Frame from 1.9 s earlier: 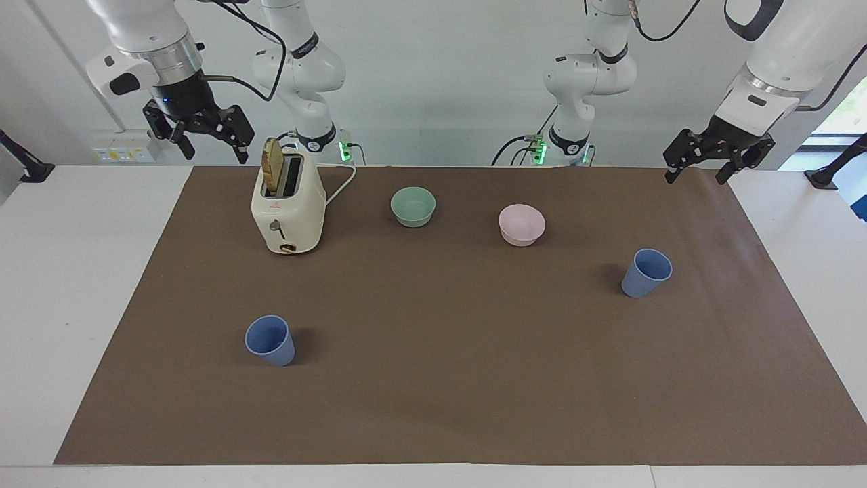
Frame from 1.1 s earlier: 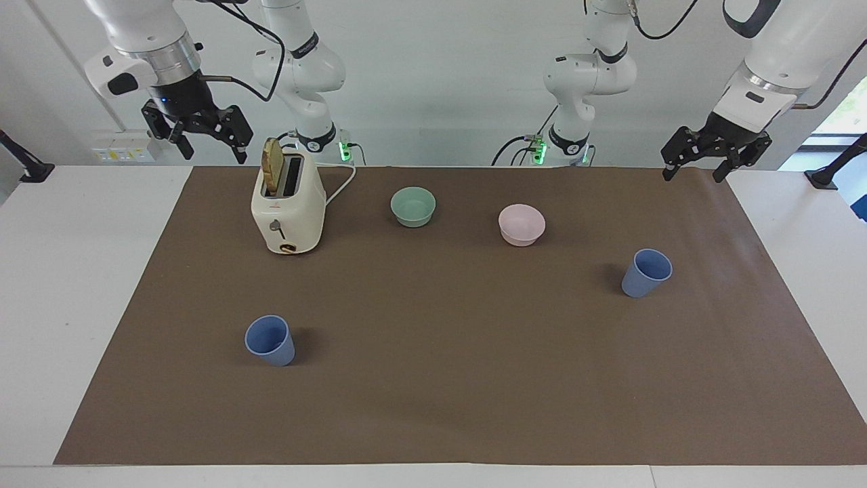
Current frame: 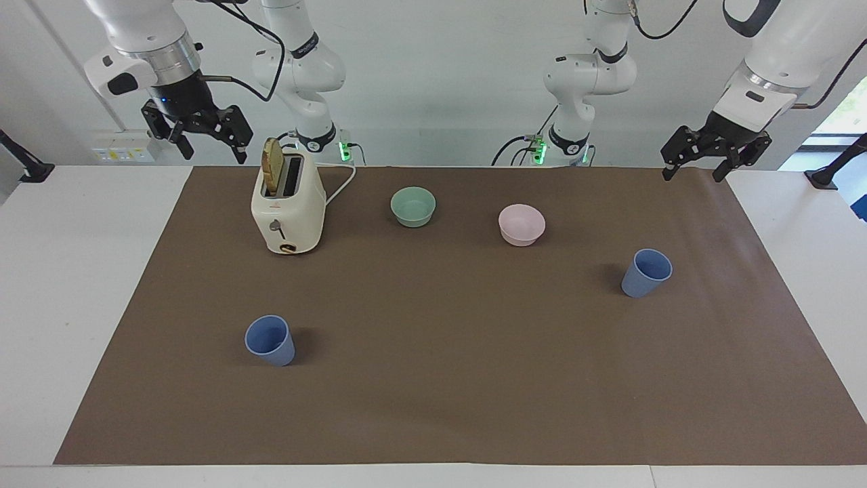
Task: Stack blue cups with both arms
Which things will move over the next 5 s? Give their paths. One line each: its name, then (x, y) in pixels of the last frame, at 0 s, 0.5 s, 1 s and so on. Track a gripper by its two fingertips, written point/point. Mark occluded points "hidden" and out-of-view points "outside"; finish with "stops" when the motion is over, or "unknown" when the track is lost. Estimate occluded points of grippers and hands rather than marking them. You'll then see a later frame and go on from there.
robot's right gripper: (192, 156)/(241, 160) (192, 156)/(241, 160) (192, 156)/(241, 160) (192, 156)/(241, 160) (193, 156)/(243, 160) (193, 156)/(243, 160) (193, 156)/(243, 160) (192, 156)/(242, 160) (192, 156)/(242, 160) (192, 159)/(242, 164) (193, 206)/(242, 211)

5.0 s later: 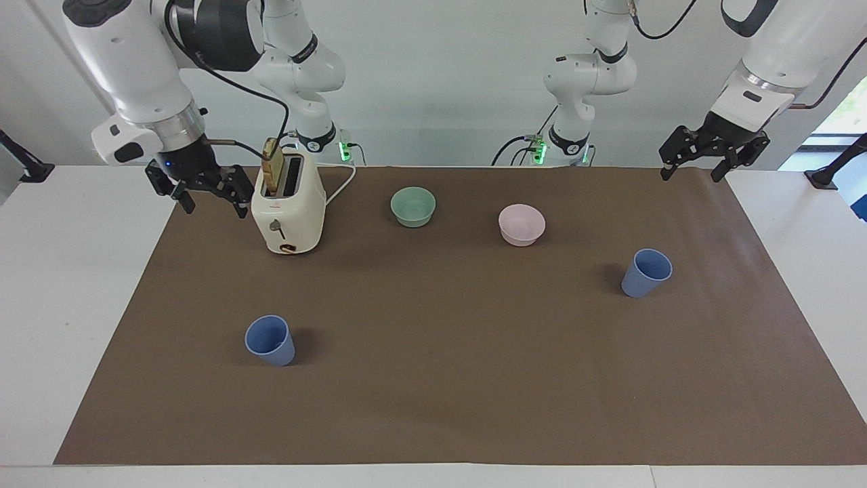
blue cup: (646, 272) (646, 272) (646, 272) (646, 272) (646, 272) (643, 272) (614, 281) (522, 279) (485, 281) (470, 283) (469, 282)
robot's left gripper: (667, 177)/(714, 178) (670, 183)/(716, 183) (658, 225)/(699, 223) (663, 257)/(698, 251) (644, 264)/(673, 257) (652, 267)/(654, 266) (631, 274)/(632, 273) (531, 270)/(532, 270) (495, 275)/(497, 275) (480, 276)/(482, 275) (479, 274)/(481, 274)
robot's right gripper: (194, 211)/(243, 216) (202, 262)/(249, 266) (201, 299)/(248, 301) (214, 325)/(258, 327) (221, 334)/(265, 335) (229, 335)/(263, 336) (230, 335)/(263, 336) (232, 335)/(263, 335) (234, 334)/(263, 334) (249, 335)/(252, 335) (243, 331)/(245, 331)

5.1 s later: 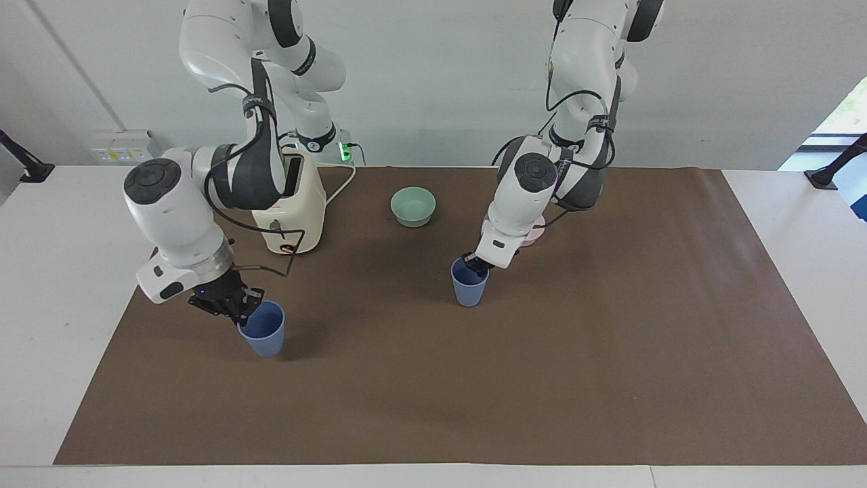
blue cup: (263, 328) (278, 281) (324, 240) (404, 231) (456, 240) (471, 254) (474, 261) (474, 267) (473, 272) stops
robot's left gripper: (478, 275)/(482, 274) (491, 283)/(519, 274) (567, 260)/(604, 252) (618, 238)/(658, 237) (654, 211)/(697, 214) (669, 173)/(716, 175) (674, 159)/(722, 161) stops
robot's right gripper: (241, 321)/(243, 321) (254, 274)/(256, 274) (297, 230)/(299, 230) (394, 214)/(397, 214) (437, 231)/(440, 231) (451, 245)/(454, 245) (456, 253)/(458, 253) (455, 260)/(457, 260) (454, 264)/(456, 264) (445, 258)/(467, 259) (371, 226)/(415, 231)

